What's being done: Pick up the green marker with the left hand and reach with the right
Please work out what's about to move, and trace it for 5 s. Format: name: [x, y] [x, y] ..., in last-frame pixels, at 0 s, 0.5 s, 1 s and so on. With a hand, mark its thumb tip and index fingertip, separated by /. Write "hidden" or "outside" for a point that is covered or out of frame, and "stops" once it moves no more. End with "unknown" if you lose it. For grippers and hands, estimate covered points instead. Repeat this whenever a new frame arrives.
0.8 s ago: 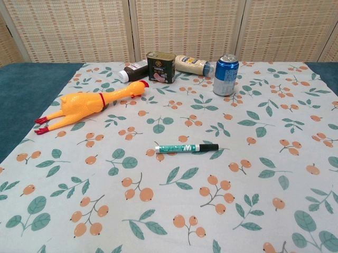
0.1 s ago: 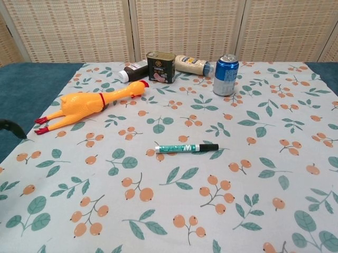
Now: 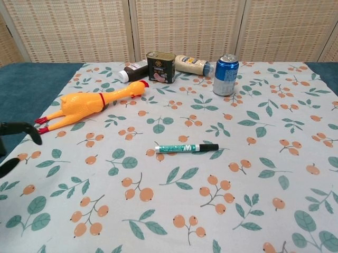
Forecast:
green marker: [181, 149] [181, 149] [181, 149] [181, 149] [180, 152] [179, 154] [173, 143] [170, 138] [176, 134] [189, 131] [189, 131]
black marker cap: [209, 148] [209, 148] [209, 148] [209, 148] [206, 157] [204, 165] [202, 153] [200, 143] [208, 138] [220, 132] [221, 133]
left robot hand: [18, 159]/[41, 144] [99, 154]/[112, 142] [144, 152]/[154, 141] [160, 153]/[169, 141] [163, 153]/[170, 144] [161, 150]/[166, 144] [155, 140]/[160, 133] [150, 137]/[154, 131] [156, 135]/[160, 129] [167, 134]/[170, 127] [167, 133]/[170, 126]
right robot hand: outside outside outside outside outside outside outside [268, 158]/[252, 121] [235, 144]/[226, 118] [226, 135]/[223, 120] [225, 137]/[226, 126]

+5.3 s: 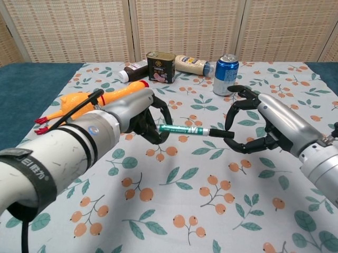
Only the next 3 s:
green marker: [189, 130] [188, 132] [187, 130] [182, 126] [173, 128] [161, 147] [162, 155]
black marker cap: [222, 134] [221, 136] [223, 133] [238, 125] [256, 132] [259, 152] [278, 168]
left robot hand: [167, 132]/[170, 125] [168, 132]/[171, 125] [166, 131]/[169, 124] [160, 125]/[164, 118] [153, 126]/[157, 121] [142, 146]/[146, 140] [145, 149]/[152, 132]
right robot hand: [225, 139]/[227, 130] [222, 141]/[226, 132] [225, 138]/[229, 129] [241, 130]/[245, 121] [258, 137]/[262, 129] [262, 153]/[263, 147] [279, 145]/[266, 124]

